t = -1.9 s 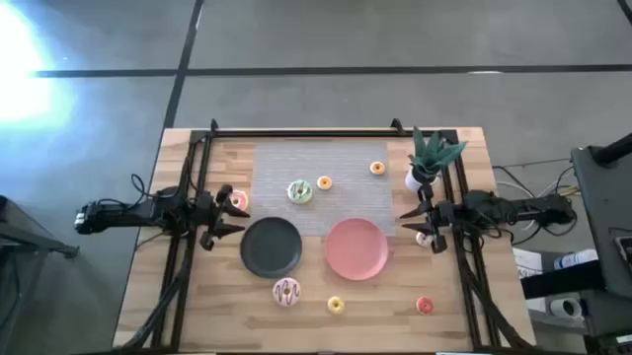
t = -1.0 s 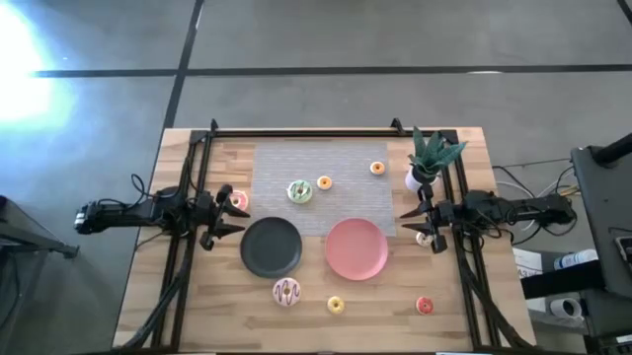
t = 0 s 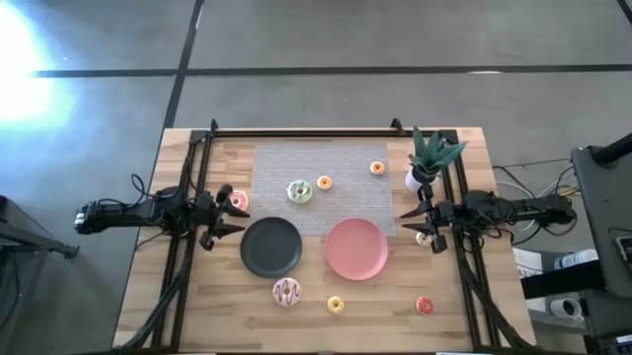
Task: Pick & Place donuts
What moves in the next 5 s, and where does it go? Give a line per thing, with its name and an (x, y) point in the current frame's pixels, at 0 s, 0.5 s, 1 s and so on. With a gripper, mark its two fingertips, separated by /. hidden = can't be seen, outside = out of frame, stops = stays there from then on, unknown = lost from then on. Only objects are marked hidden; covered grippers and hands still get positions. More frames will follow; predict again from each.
robot's right gripper: (401, 225)/(399, 219) (401, 225)/(399, 221) (401, 217)/(399, 217) (395, 244)/(397, 243) (414, 242)/(424, 237) (416, 244)/(427, 238) (419, 245)/(426, 239) (413, 237)/(413, 237) (377, 250)/(377, 250) (369, 263)/(369, 263) (370, 265)/(370, 264)

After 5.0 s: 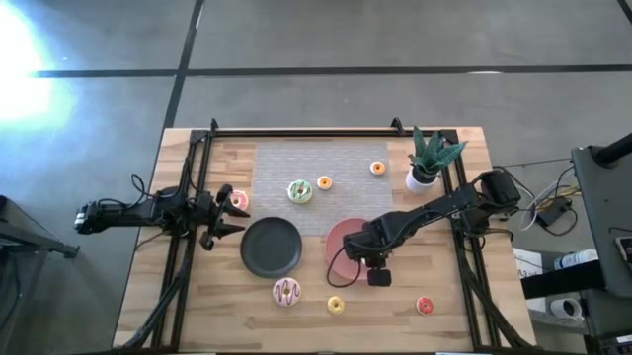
robot's left gripper: (250, 219)/(247, 229) (250, 219)/(247, 229) (250, 219)/(247, 229) (244, 210)/(239, 216) (258, 211)/(255, 213) (281, 206)/(280, 209) (321, 226)/(322, 235) (351, 235)/(351, 244) (364, 246)/(364, 256) (361, 252)/(361, 261) (357, 249)/(357, 259)
robot's right gripper: (370, 265)/(370, 264) (373, 277)/(371, 264) (373, 277)/(371, 264) (371, 273)/(369, 259) (367, 269)/(366, 255) (366, 269)/(366, 255) (365, 269)/(364, 255) (361, 269)/(360, 255) (364, 269)/(363, 255) (366, 271)/(365, 257) (386, 277)/(385, 263)

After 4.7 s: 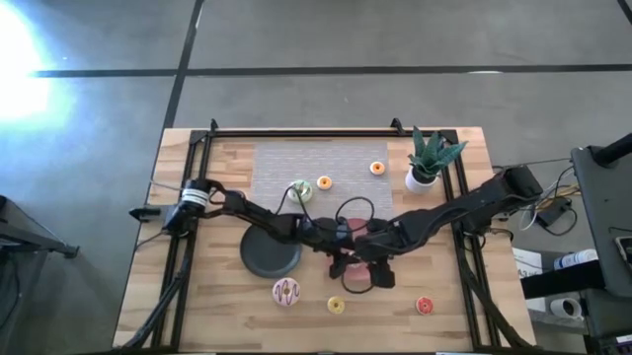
small red donut: (424, 306) hidden hidden hidden (407, 299) hidden hidden hidden hidden (369, 259) hidden
robot's left gripper: (363, 251)/(363, 260) (350, 246)/(350, 256) (348, 246)/(348, 256) (348, 246)/(348, 256) (335, 234)/(335, 244) (303, 215)/(305, 224) (292, 216)/(295, 224) (298, 218)/(300, 227) (291, 242)/(291, 252) (284, 251)/(284, 261) (282, 248)/(283, 259)
robot's right gripper: (367, 268)/(366, 254) (404, 295)/(404, 281) (424, 306)/(427, 293) (423, 306)/(425, 296) (406, 298)/(406, 297) (366, 256)/(366, 256) (367, 261)/(370, 257) (363, 263)/(367, 251) (346, 295)/(345, 281) (335, 311)/(333, 297) (336, 307)/(335, 296)

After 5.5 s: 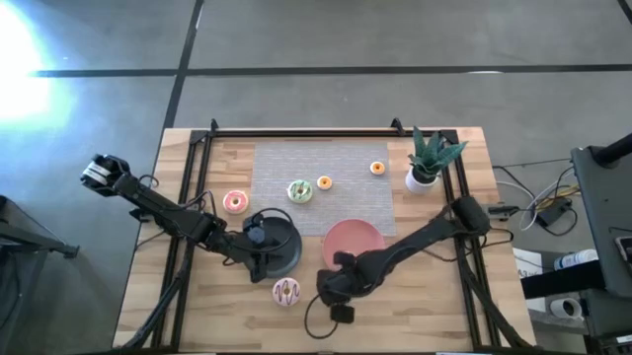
small tan donut with red icing: (377, 168) (377, 168) (377, 168) (377, 168) hidden (377, 168) (377, 168) (377, 168) hidden (303, 143) (301, 145)
robot's left gripper: (283, 247)/(284, 257) (284, 243)/(285, 253) (284, 241)/(286, 251) (286, 236)/(288, 246) (287, 231)/(290, 240) (289, 218)/(293, 226) (289, 210)/(294, 217) (289, 209)/(294, 216) (289, 209)/(294, 216) (289, 183)/(295, 192) (284, 164)/(292, 174)
robot's right gripper: (333, 293)/(333, 291) (370, 242)/(370, 242) (369, 240)/(374, 234) (357, 203)/(365, 197) (365, 182)/(373, 176) (369, 170)/(377, 165) (372, 175)/(378, 170) (372, 176)/(376, 172) (363, 168)/(363, 168) (311, 140)/(311, 140) (298, 147)/(298, 147)

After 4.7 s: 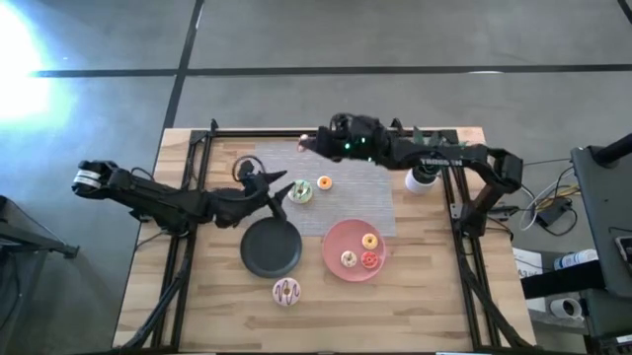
small tan donut with red icing: (303, 143) (300, 146) (297, 148) (297, 149) (301, 159) (304, 169) hidden hidden hidden hidden hidden
robot's left gripper: (287, 172)/(294, 181) (281, 159)/(289, 168) (286, 152)/(294, 160) (293, 146)/(301, 154) (296, 152)/(298, 153) (295, 154)/(295, 154) (322, 204)/(322, 205) (346, 227)/(345, 227) (353, 230)/(353, 230) (354, 228)/(352, 230) (344, 223)/(341, 230)
robot's right gripper: (301, 142)/(301, 142) (297, 147)/(297, 147) (296, 148)/(296, 148) (295, 148)/(295, 148) (295, 150)/(296, 151) (312, 166)/(319, 165) (359, 156)/(367, 154) (362, 155)/(370, 153) (369, 150)/(377, 148) stops

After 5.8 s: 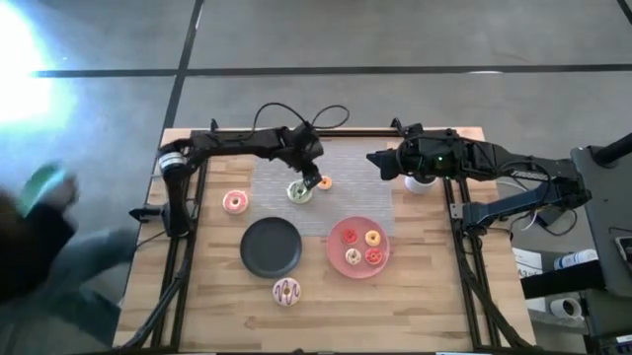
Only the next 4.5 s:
small orange-tan donut: (324, 182) (324, 182) (324, 182) (335, 168) (323, 162) (325, 167) (328, 173) (333, 177) (340, 181) hidden
robot's left gripper: (317, 170)/(319, 175) (322, 177)/(325, 181) (324, 183)/(324, 184) (334, 163)/(334, 163) (320, 155)/(320, 155) (321, 157)/(321, 157) (328, 168)/(328, 168) (328, 171)/(329, 172) (310, 172)/(314, 183) (283, 185)/(288, 195)
robot's right gripper: (367, 157)/(375, 155) (367, 157)/(375, 155) (366, 160)/(374, 158) (362, 165)/(369, 163) (339, 178)/(344, 170) (330, 180)/(337, 171) (327, 178)/(334, 170) (331, 177)/(332, 176) (347, 192)/(348, 192) (357, 232)/(357, 232)

